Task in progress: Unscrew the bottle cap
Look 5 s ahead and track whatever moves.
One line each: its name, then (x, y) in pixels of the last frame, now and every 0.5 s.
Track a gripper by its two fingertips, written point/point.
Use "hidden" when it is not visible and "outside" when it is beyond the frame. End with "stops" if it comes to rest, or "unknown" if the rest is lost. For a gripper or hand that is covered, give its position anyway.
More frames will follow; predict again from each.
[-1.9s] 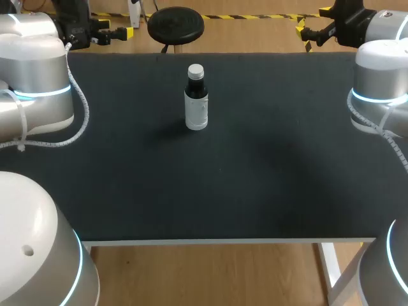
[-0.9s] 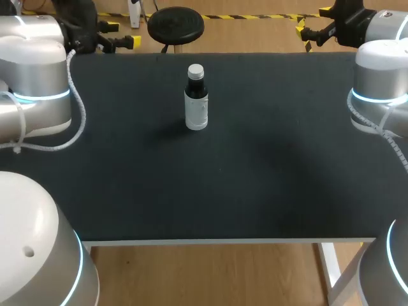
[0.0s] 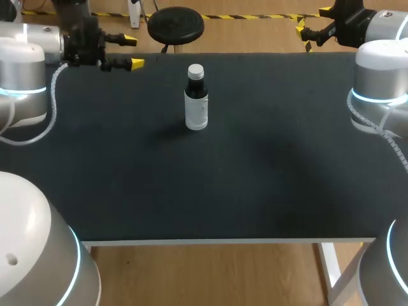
robot's left gripper: (138, 42)/(144, 60) (148, 47)/(151, 65) (150, 47)/(154, 64) (158, 50)/(159, 69) (173, 64)/(169, 84) (180, 65)/(174, 84) (187, 66)/(182, 86) (192, 69)/(190, 89) (199, 70)/(196, 90) (206, 71)/(202, 90) (206, 70)/(202, 90)

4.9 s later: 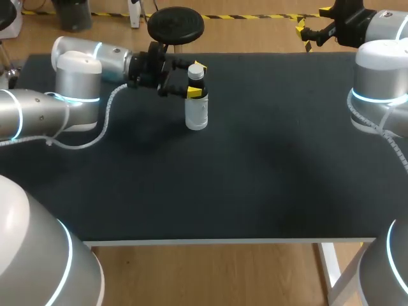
robot's right gripper: (296, 28)/(317, 12) (296, 28)/(317, 12) (296, 28)/(317, 12) (296, 28)/(317, 12) (296, 28)/(317, 12) (296, 28)/(317, 12) (296, 28)/(317, 12) (296, 28)/(317, 12) (285, 37)/(301, 19) (275, 54)/(280, 33) (264, 66)/(259, 46)

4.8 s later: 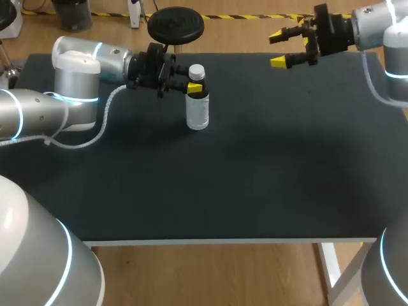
robot's right gripper: (269, 62)/(267, 42) (254, 68)/(248, 49) (244, 72)/(241, 51) (243, 73)/(242, 52) (227, 78)/(226, 59) (212, 83)/(210, 64) (205, 82)/(203, 63) (199, 82)/(197, 63) (195, 83)/(193, 64) (191, 84)/(190, 65) (190, 83)/(189, 65)

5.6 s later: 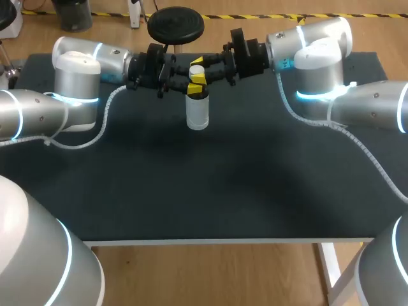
robot's right gripper: (190, 79)/(189, 68) (190, 79)/(188, 70) (190, 79)/(185, 70) (192, 81)/(184, 73) (196, 80)/(186, 73) (197, 81)/(187, 74) (204, 86)/(181, 70) (207, 82)/(184, 67) (201, 79)/(182, 62) (201, 81)/(184, 62) (198, 82)/(186, 62)

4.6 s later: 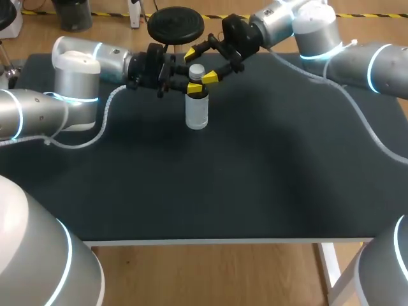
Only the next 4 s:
white bottle cap: (197, 71) (197, 71) (197, 71) (197, 71) (197, 72) (196, 74) (196, 71) (206, 56) (233, 81)
robot's right gripper: (200, 81)/(184, 62) (197, 82)/(186, 63) (191, 84)/(188, 63) (188, 83)/(189, 62) (188, 82)/(189, 65) (188, 77)/(188, 67) (189, 75)/(186, 64) (200, 61)/(197, 51) (226, 86)/(224, 76)

